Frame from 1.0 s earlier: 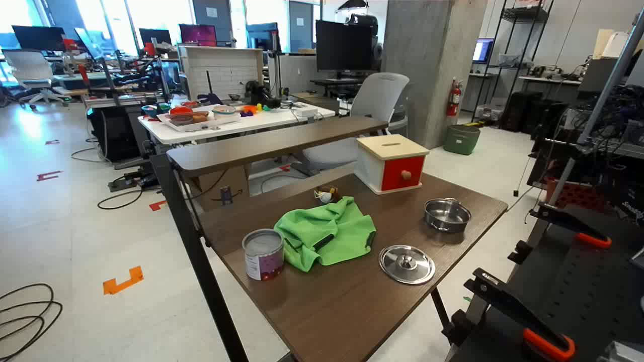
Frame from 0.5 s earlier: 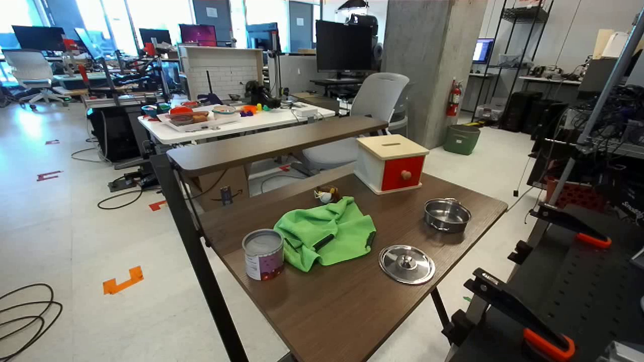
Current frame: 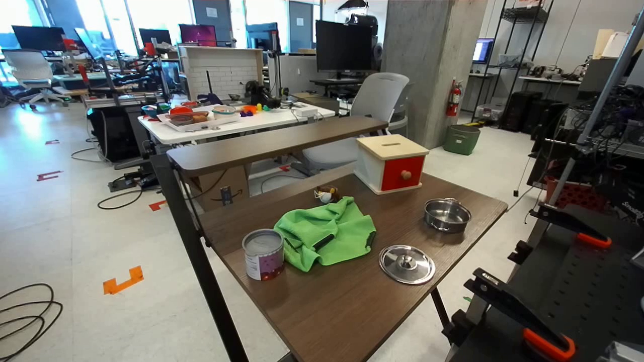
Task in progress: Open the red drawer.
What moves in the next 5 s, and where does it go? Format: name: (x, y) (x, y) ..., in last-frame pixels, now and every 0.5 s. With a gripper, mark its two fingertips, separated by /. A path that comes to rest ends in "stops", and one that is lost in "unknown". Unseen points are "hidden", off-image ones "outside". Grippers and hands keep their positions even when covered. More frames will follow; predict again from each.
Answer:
robot gripper: outside outside (422, 144)/(454, 142) (415, 156)/(447, 153) (408, 169)/(439, 166) (402, 175)/(433, 171) (398, 177)/(428, 174) (400, 180)/(425, 177) (405, 182)/(422, 179) (410, 184)/(419, 182) (413, 185)/(429, 181)

